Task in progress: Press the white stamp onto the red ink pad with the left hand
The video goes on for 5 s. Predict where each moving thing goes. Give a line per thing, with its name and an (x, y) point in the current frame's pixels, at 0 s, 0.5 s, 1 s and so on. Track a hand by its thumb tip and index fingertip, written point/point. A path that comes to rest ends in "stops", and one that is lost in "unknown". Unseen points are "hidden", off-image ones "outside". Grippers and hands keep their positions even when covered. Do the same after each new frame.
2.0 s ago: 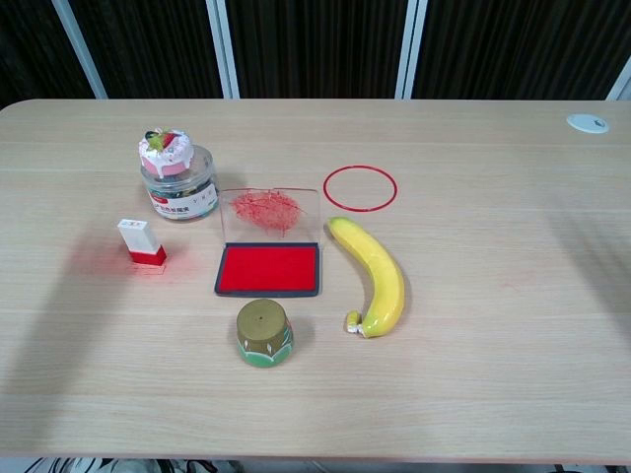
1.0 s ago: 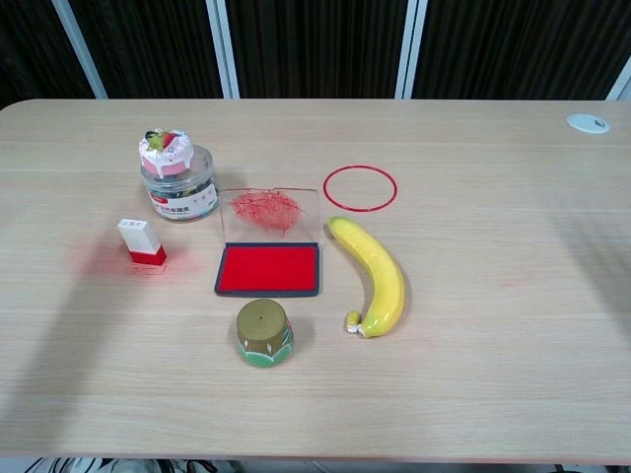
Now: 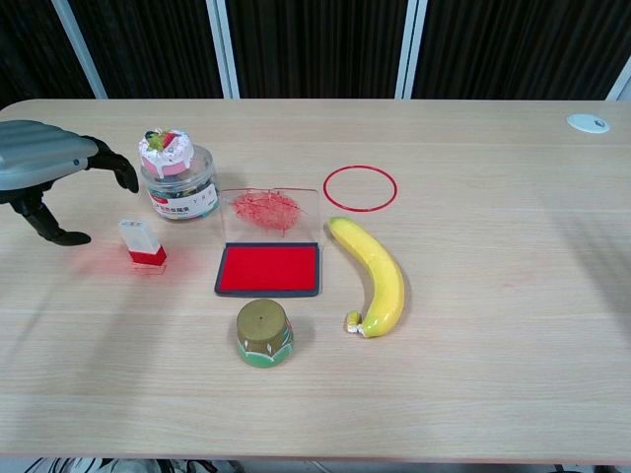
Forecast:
white stamp with red base: (142, 242) (142, 242) (142, 242) (141, 243) (139, 245) (137, 247) (144, 234) (190, 226) (237, 234) (254, 243) (258, 250)
left robot hand: (89, 239)/(135, 190) (118, 250)/(153, 216) (131, 253)/(158, 229) (134, 254)/(156, 236) (133, 253)/(150, 239) (135, 249)/(148, 239) (143, 236)/(156, 225) (190, 228)/(204, 216) (238, 236)/(249, 224) (257, 244)/(269, 233) (261, 253)/(273, 240)

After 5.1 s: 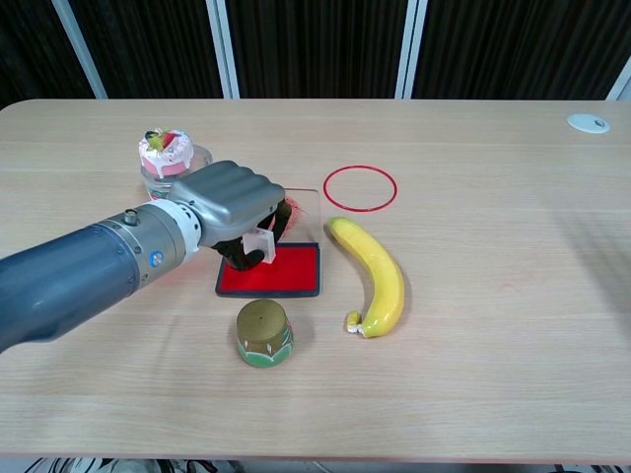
white stamp with red base: (258, 251) (258, 252) (260, 245) (257, 250) (256, 254) (258, 241) (225, 227) (178, 226) (138, 232) (141, 246) (139, 247)
left robot hand: (262, 254)/(274, 241) (263, 256)/(275, 243) (265, 248)/(276, 236) (262, 254)/(274, 242) (261, 258)/(273, 245) (263, 245)/(274, 232) (229, 230)/(240, 217) (181, 230)/(193, 217) (141, 235)/(152, 223) (143, 249)/(154, 236) (142, 251)/(153, 239)

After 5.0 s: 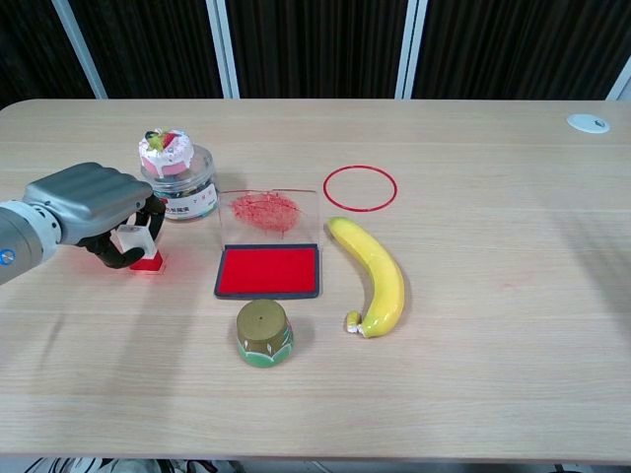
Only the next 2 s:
left robot hand: (142, 251)/(153, 239) (138, 252)/(151, 242) (132, 254)/(149, 241) (119, 255)/(145, 216) (90, 243)/(134, 161)

